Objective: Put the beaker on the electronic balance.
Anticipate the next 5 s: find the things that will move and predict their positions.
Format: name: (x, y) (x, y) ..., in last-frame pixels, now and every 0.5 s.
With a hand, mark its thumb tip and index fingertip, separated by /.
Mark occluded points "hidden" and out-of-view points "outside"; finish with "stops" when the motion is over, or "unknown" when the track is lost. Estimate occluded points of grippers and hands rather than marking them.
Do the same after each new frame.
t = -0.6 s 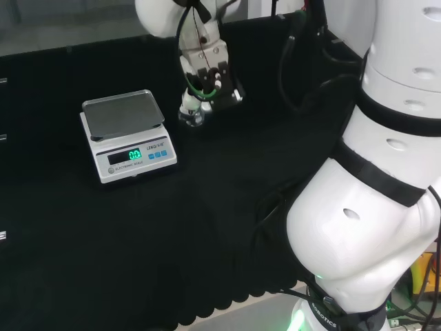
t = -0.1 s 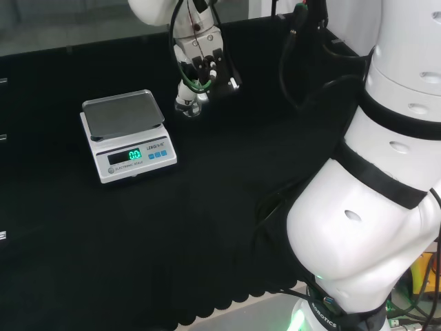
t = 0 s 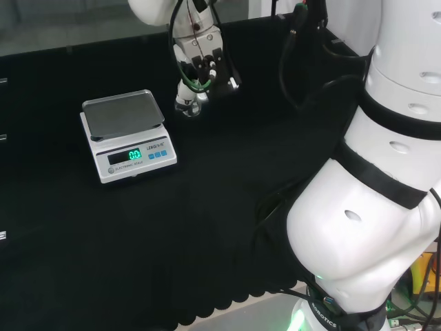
clear glass beaker: (189, 99) (176, 89) (161, 80) (142, 84) (122, 88) (114, 94) (114, 99) (119, 100) (122, 99) stops
robot hand: (182, 108)/(194, 90) (169, 96)/(180, 79) (155, 86)/(165, 68) (137, 88)/(144, 70) (118, 91)/(122, 72) (110, 97)/(115, 77) (110, 102)/(115, 82) (115, 103)/(121, 84) stops

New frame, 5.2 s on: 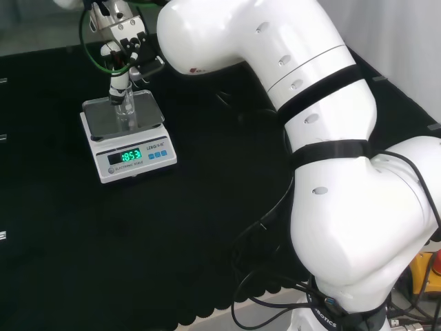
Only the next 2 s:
robot hand: (116, 102)/(124, 83) (114, 103)/(124, 84) (108, 97)/(126, 80) (106, 96)/(128, 78) (100, 92)/(127, 73)

